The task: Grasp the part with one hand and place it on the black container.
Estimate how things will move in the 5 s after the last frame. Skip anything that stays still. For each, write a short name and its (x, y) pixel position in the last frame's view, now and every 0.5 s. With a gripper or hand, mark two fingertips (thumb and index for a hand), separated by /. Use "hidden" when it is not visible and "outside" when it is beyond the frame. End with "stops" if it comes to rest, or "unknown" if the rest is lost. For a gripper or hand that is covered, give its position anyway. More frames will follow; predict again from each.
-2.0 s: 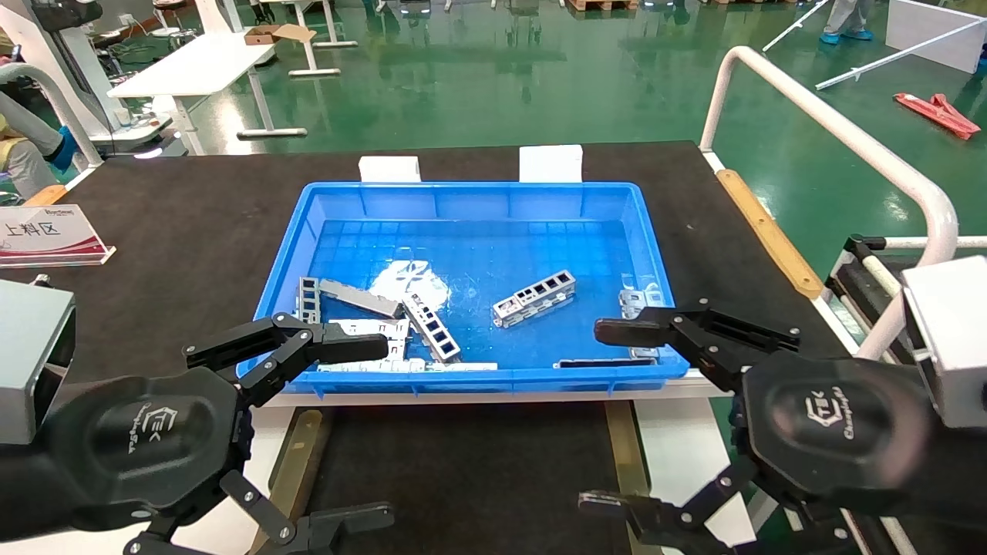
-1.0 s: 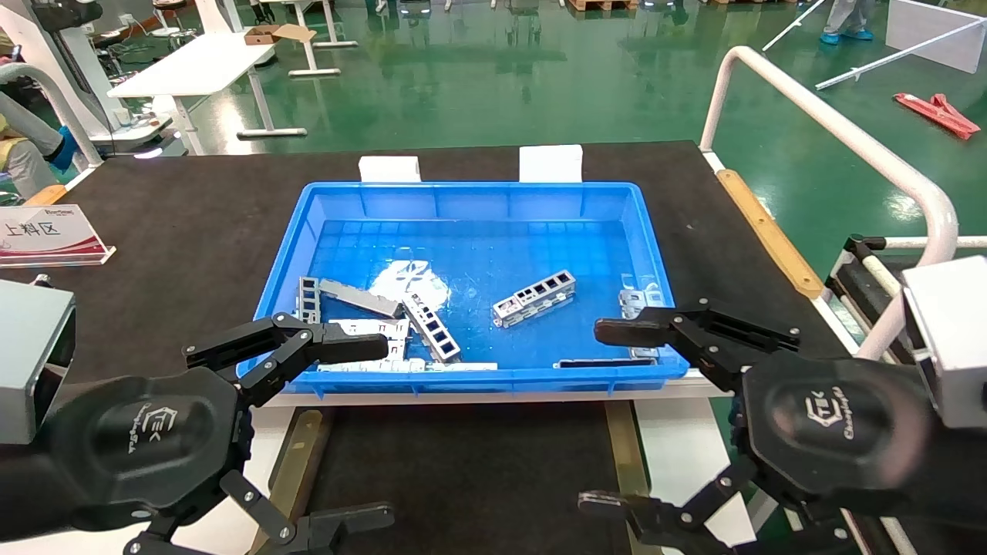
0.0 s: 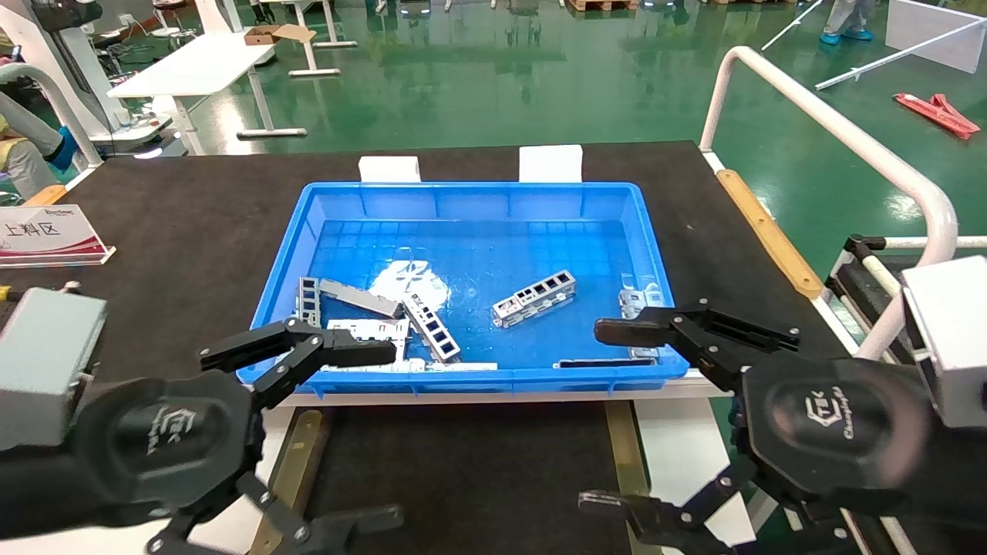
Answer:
slotted metal bracket: (534, 298) (534, 298) (534, 298) (534, 298) (534, 298) (534, 298) (534, 298) (534, 297) (535, 286) (542, 242) (595, 253)
robot's left gripper: (350, 491)/(353, 356) (444, 417)/(431, 316) (519, 337)/(496, 263) (544, 290)/(511, 238) (542, 307)/(508, 260) (530, 319)/(497, 274) (525, 320)/(492, 280) (521, 316)/(497, 289) (513, 298)/(503, 287) (511, 254)/(503, 246) (556, 259)/(549, 248)
robot's right gripper: (602, 477)/(610, 347) (602, 477)/(610, 347) (602, 477)/(610, 347) (602, 477)/(610, 347) (602, 477)/(610, 347) (602, 477)/(610, 347) (598, 471)/(606, 351) (585, 447)/(592, 367) (579, 419)/(582, 389) (579, 407)/(580, 400) (579, 407)/(580, 400)

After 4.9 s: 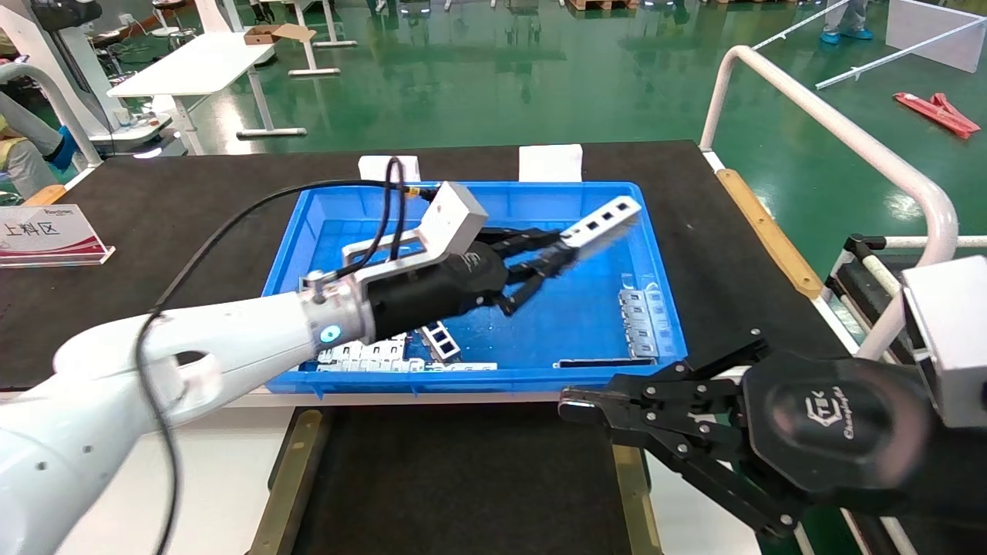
slotted metal bracket: (592, 234) (608, 328) (532, 472) (506, 499) (493, 475) (492, 449) (492, 451) (499, 457) (507, 461) stops
hand on the left: outside outside outside outside outside outside outside outside (125, 110)/(117, 134) (333, 103)/(332, 131) (556, 94)/(557, 125)
hand on the right: outside outside outside outside outside outside outside outside outside (398, 11)/(409, 20) (530, 22)/(538, 37)
robot's left gripper: (550, 251)/(542, 241) (543, 331)/(538, 318) (487, 464)/(481, 451) (474, 506)/(466, 497) (474, 485)/(465, 481) (475, 462)/(466, 461) (475, 463)/(466, 464) (481, 468)/(472, 469) (486, 464)/(470, 465) (502, 462)/(467, 456) (506, 502)/(464, 471)
robot's right gripper: (579, 407)/(580, 400) (579, 407)/(580, 400) (579, 407)/(580, 400) (579, 407)/(580, 400) (579, 407)/(580, 400) (579, 407)/(580, 400) (579, 407)/(580, 400) (579, 407)/(580, 400) (579, 418)/(582, 390) (585, 446)/(592, 367) (597, 471)/(605, 351)

